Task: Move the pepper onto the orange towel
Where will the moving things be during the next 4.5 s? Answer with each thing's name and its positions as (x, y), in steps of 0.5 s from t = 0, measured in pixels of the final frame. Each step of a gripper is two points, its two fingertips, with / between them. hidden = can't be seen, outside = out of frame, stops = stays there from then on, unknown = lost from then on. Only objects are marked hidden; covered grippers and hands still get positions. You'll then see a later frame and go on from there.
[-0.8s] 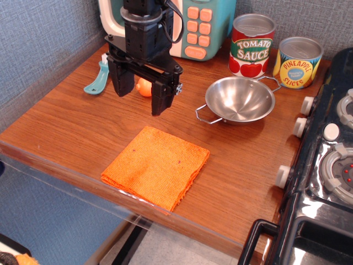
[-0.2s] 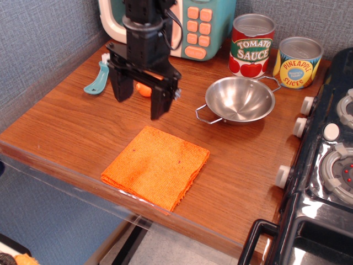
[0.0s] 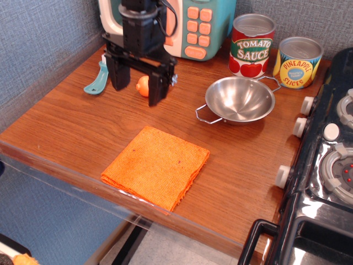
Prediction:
orange toy pepper: (153, 86) (153, 86) (153, 86) (152, 86) (152, 79) (148, 64) (136, 120) (142, 153) (144, 159) (145, 159)
black robot gripper: (120, 88)/(155, 104) (124, 77)/(157, 90) (128, 75)/(159, 86) (134, 87)/(162, 97) (138, 84)/(162, 91) (136, 70)/(161, 77) (122, 125)/(149, 135) (129, 145)/(160, 161) (122, 127)/(157, 146) (114, 102)/(151, 120)

